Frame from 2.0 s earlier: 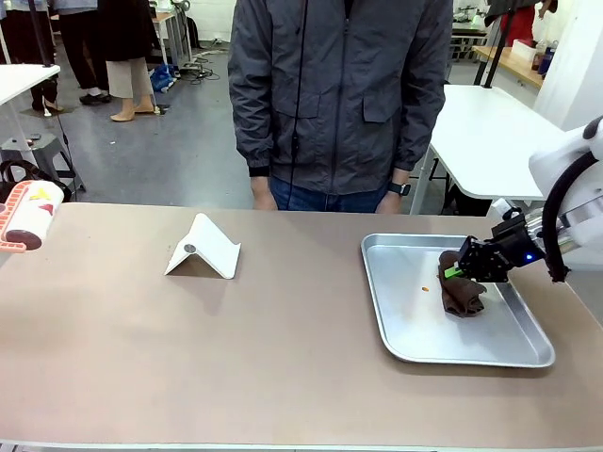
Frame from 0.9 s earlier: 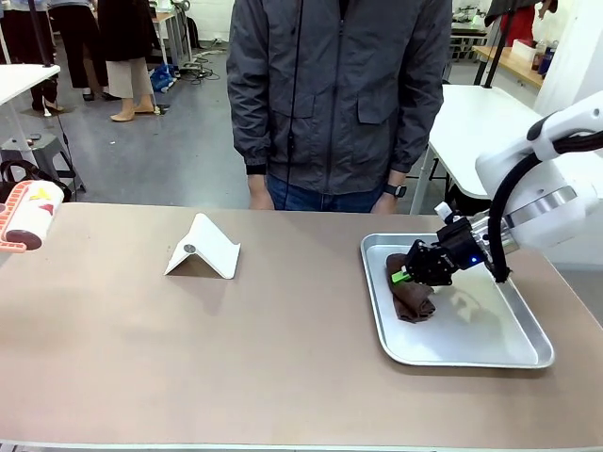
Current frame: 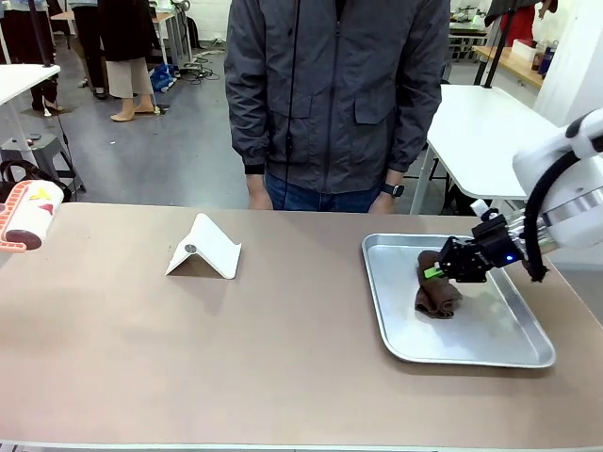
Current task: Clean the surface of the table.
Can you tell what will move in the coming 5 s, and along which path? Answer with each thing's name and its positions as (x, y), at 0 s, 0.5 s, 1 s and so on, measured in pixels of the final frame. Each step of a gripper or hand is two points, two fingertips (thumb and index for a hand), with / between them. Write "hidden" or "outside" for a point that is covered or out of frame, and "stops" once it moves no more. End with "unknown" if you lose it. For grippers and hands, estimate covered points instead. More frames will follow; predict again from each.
brown cloth: (436, 286) (459, 286) (455, 273) (475, 257) (491, 245) (489, 247) (489, 247) (489, 247) (484, 247) (414, 240) (359, 256)
pink lint roller with black handle: (26, 214) (26, 214) (26, 214) (26, 214) (26, 214) (26, 214) (26, 214) (26, 214) (31, 220) (86, 182) (147, 194)
robot's left gripper: outside outside outside outside outside outside outside outside outside (49, 161)/(50, 171) (128, 171)/(124, 179)
robot's right gripper: (427, 279)/(425, 277) (457, 279)/(455, 276) (455, 258)/(454, 255) (474, 232)/(476, 228) (499, 217)/(501, 213) (496, 221)/(498, 217) (497, 221)/(499, 216) (497, 220)/(499, 216) (488, 219)/(490, 215) (414, 213)/(415, 208) (343, 230)/(344, 226)

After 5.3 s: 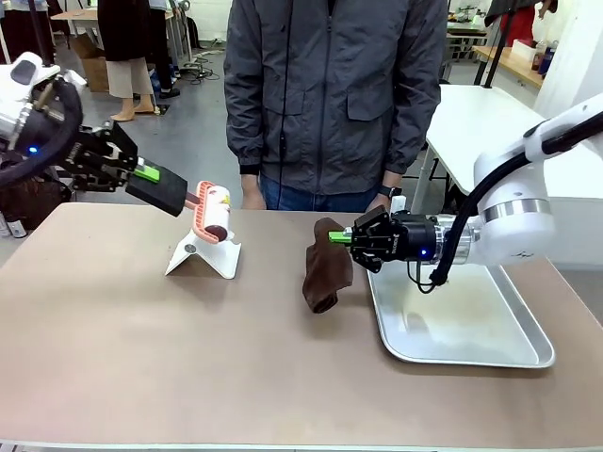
brown cloth: (327, 266) (328, 267) (322, 268) (315, 269) (309, 271) (308, 274) (308, 272) (308, 272) (307, 275) (308, 281) (312, 283)
pink lint roller with black handle: (184, 201) (183, 201) (191, 209) (202, 220) (211, 228) (212, 227) (213, 229) (212, 233) stops
robot's left gripper: (160, 179)/(154, 187) (157, 179)/(151, 186) (172, 190)/(164, 195) (189, 196)/(181, 200) (199, 204)/(191, 208) (201, 202)/(193, 206) (202, 206)/(193, 210) (201, 210)/(192, 214) (201, 211)/(193, 215) (208, 202)/(175, 218) (202, 195)/(166, 212)
robot's right gripper: (329, 242)/(329, 238) (329, 244)/(329, 240) (315, 244)/(315, 241) (308, 247)/(307, 243) (310, 250)/(309, 247) (309, 254)/(308, 250) (309, 251)/(308, 248) (308, 251)/(308, 248) (313, 258)/(310, 244) (315, 270)/(306, 244) (322, 277)/(299, 251)

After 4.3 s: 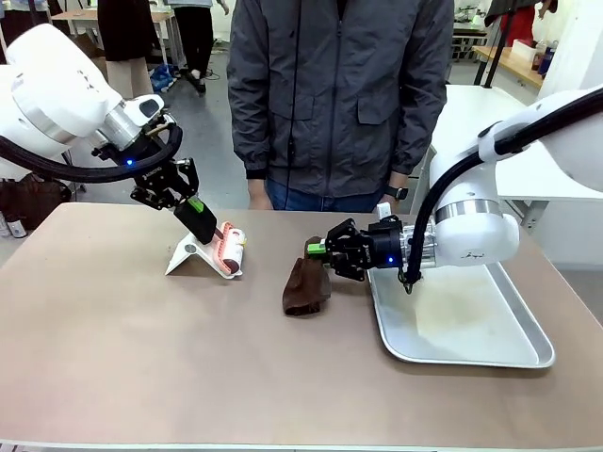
brown cloth: (307, 281) (310, 282) (314, 283) (317, 284) stops
hand on the right: (373, 220)/(377, 232) (373, 221)/(376, 232) (372, 221)/(376, 233) (371, 222)/(375, 234) (371, 222)/(375, 234) (372, 220)/(376, 232) (368, 218)/(372, 230) (367, 217)/(371, 228) (365, 215)/(370, 227) stops
robot's left gripper: (206, 206)/(182, 217) (206, 200)/(176, 214) (188, 193)/(151, 210) (149, 176)/(112, 197) (125, 192)/(97, 219) (91, 222)/(84, 250) (47, 180)/(67, 216) (53, 183)/(70, 218) stops
robot's right gripper: (317, 270)/(309, 240) (316, 275)/(303, 250) (329, 269)/(298, 248) (338, 251)/(305, 227) (359, 263)/(341, 225) (423, 265)/(434, 217) (446, 259)/(466, 212) stops

